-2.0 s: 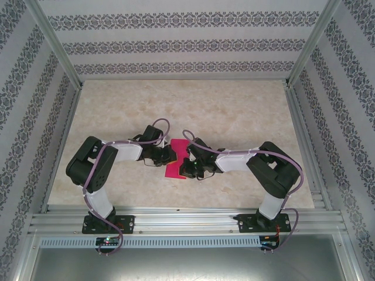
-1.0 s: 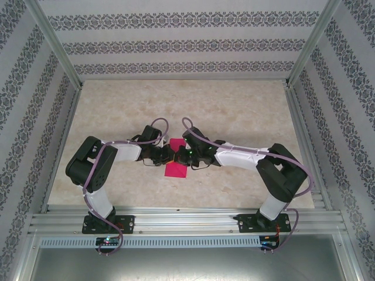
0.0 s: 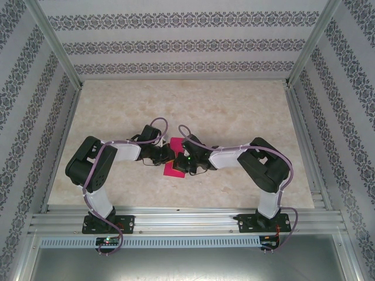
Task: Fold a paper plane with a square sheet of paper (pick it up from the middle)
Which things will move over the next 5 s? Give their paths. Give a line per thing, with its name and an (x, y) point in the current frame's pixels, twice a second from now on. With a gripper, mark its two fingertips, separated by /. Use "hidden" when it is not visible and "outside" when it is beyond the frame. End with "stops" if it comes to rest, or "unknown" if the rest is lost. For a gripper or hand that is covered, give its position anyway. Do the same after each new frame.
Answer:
robot's left gripper: (175, 159)/(175, 159) (175, 159)/(175, 159) (175, 159)/(175, 159) (175, 159)/(175, 159) (174, 157)/(176, 156) (177, 161)/(178, 161) (171, 158)/(172, 157) (166, 149)/(168, 149) (172, 159)/(173, 158) stops
robot's right gripper: (174, 169)/(174, 169) (180, 172)/(180, 173) (186, 177)/(186, 178) (178, 166)/(178, 166) (181, 172)/(181, 172) (181, 172)/(181, 172) (180, 171)/(180, 171) (180, 171)/(180, 171) (180, 171)/(180, 171) (172, 161)/(172, 161) (176, 168)/(176, 168)

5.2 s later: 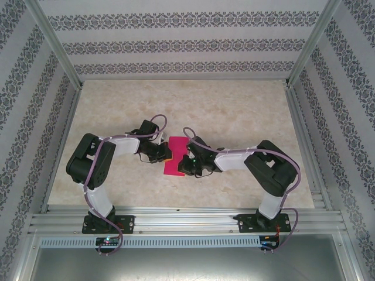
red folded paper: (176, 156) (176, 156) (176, 156) (176, 156) (176, 155) (175, 155) (175, 155) (175, 155) (175, 155) (174, 155) (193, 139)
robot's left gripper: (172, 159)/(172, 159) (172, 159)/(172, 159) (172, 159)/(172, 159) (172, 159)/(172, 159) (171, 158)/(172, 158) (170, 158)/(171, 158) (170, 158)/(171, 158) (170, 158)/(171, 158) (170, 158)/(171, 158) (170, 153)/(172, 152) (152, 137)/(157, 136)
robot's right gripper: (179, 171)/(179, 171) (184, 176)/(185, 176) (185, 163)/(190, 166) (182, 162)/(187, 164) (180, 159)/(184, 162) (183, 161)/(188, 165) (176, 162)/(180, 165) (177, 159)/(180, 162) (177, 160)/(179, 162) (178, 162)/(179, 162) (188, 144)/(188, 144)

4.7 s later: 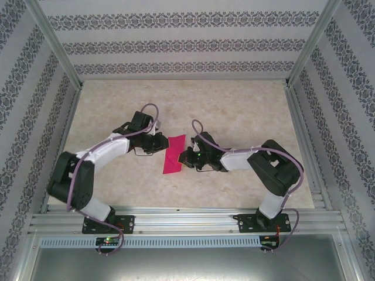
red folded paper: (174, 155) (206, 128) (199, 148) (184, 158) stops
robot's left gripper: (167, 148)/(169, 147) (141, 137)/(146, 136) (113, 143)/(121, 139) (116, 146)/(125, 142) (153, 149)/(160, 146) (175, 142)/(179, 140) (177, 147)/(181, 144) stops
robot's right gripper: (179, 161)/(179, 161) (208, 139)/(208, 139) (199, 156)/(200, 156) (171, 163)/(179, 163) (173, 163)/(173, 164) (171, 165)/(171, 165) (171, 165)/(172, 165) (172, 174)/(173, 175) (195, 161)/(200, 164) (193, 166)/(198, 169) (191, 164)/(195, 167)

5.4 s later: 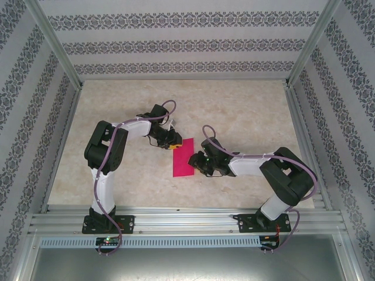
robot's left gripper: (178, 147)/(182, 145) (178, 147)/(182, 145) (177, 144)/(182, 143) (172, 157)/(179, 157) (167, 156)/(175, 158) (178, 175)/(187, 183) (183, 172)/(189, 180) (186, 172)/(186, 172) (185, 171)/(185, 171) (184, 169)/(185, 170) (182, 168)/(183, 168)
robot's right gripper: (190, 163)/(194, 166) (187, 158)/(192, 161) (188, 160)/(189, 161) (186, 158)/(188, 159) (187, 159)/(187, 159) (186, 158)/(186, 158) (186, 159)/(187, 159) (187, 159)/(188, 161) (196, 148)/(199, 150) (187, 146)/(188, 147) (187, 151)/(188, 152)

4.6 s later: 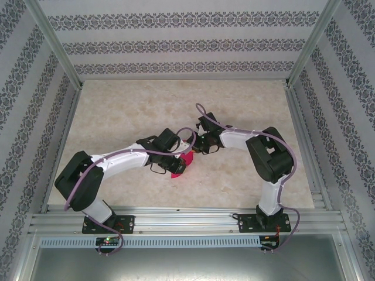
robot's left gripper: (184, 170)/(184, 170) (182, 167)/(182, 167) (177, 164)/(178, 164) (176, 165)/(177, 165) stops
robot's right gripper: (187, 148)/(187, 148) (187, 151)/(188, 152) (187, 152)/(188, 152) (186, 152)/(188, 152) (186, 152)/(188, 153) (186, 152)/(188, 153) (186, 152)/(188, 153) (185, 152)/(187, 153) (185, 152)/(187, 153) (185, 151)/(187, 153) (195, 153)/(195, 153)

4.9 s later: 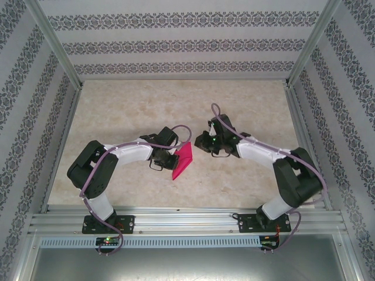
robot's right gripper: (195, 145)/(196, 145) (176, 174)/(176, 174) (173, 176)/(173, 176) (175, 178)/(175, 178) (174, 177)/(174, 177) (175, 178)/(175, 178) (182, 167)/(182, 167) (180, 170)/(180, 170) (181, 171)/(181, 171) (185, 162)/(185, 162) (185, 163)/(185, 163)

